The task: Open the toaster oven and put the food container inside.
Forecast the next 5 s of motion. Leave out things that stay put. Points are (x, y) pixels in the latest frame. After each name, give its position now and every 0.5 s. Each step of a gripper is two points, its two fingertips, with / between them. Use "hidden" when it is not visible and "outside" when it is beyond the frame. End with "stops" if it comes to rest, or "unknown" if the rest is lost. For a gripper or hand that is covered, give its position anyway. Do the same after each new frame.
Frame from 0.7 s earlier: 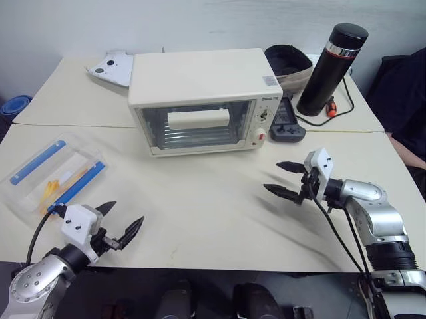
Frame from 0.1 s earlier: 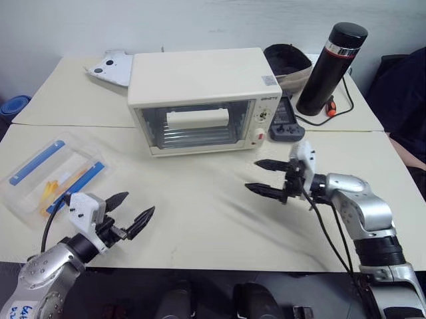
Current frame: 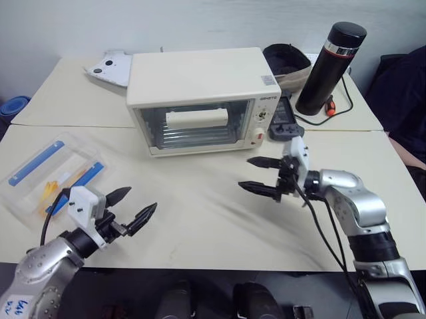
glass toaster oven door with white handle: (196, 125) (193, 125) (191, 124) (192, 134) (194, 144) (196, 158) (198, 174) stops
left gripper: (131, 187)/(157, 203) (123, 156)/(150, 180) (114, 130)/(143, 161) (128, 130)/(144, 147) (142, 130)/(144, 132) (150, 154)/(152, 157) (154, 179)/(156, 181) (41, 216)/(71, 215) outside outside (19, 193)/(23, 196)
right gripper: (246, 160)/(238, 183) (230, 136)/(223, 161) (216, 115)/(208, 140) (217, 133)/(211, 160) (218, 150)/(214, 179) (234, 154)/(232, 185) (254, 157)/(255, 191) (228, 154)/(237, 187) (217, 160)/(231, 192) (220, 163)/(231, 196) (226, 161)/(234, 196)

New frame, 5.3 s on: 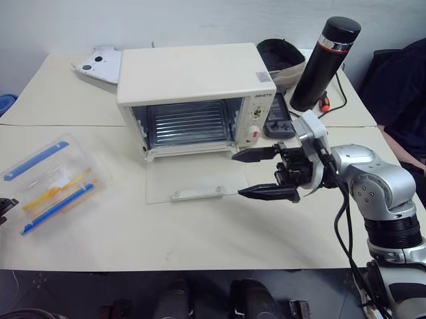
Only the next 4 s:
clear container of fries with blue clips: (52, 186) (112, 181) (170, 172) (194, 169) (194, 169) (192, 150) (192, 121) stops
left gripper: (15, 199)/(19, 202) (75, 174)/(77, 177) (133, 146)/(135, 150) (159, 148)/(161, 152) (159, 184)/(161, 187) (164, 177)/(166, 179) (164, 147)/(167, 150) (143, 165)/(149, 171) (126, 168)/(134, 183)
right gripper: (231, 158)/(238, 192) (264, 147)/(265, 177) (267, 153)/(264, 183) (263, 170)/(259, 193) (247, 201)/(246, 210) (230, 185)/(231, 187) (227, 142)/(227, 145) (238, 174)/(238, 177) (241, 201)/(242, 203)

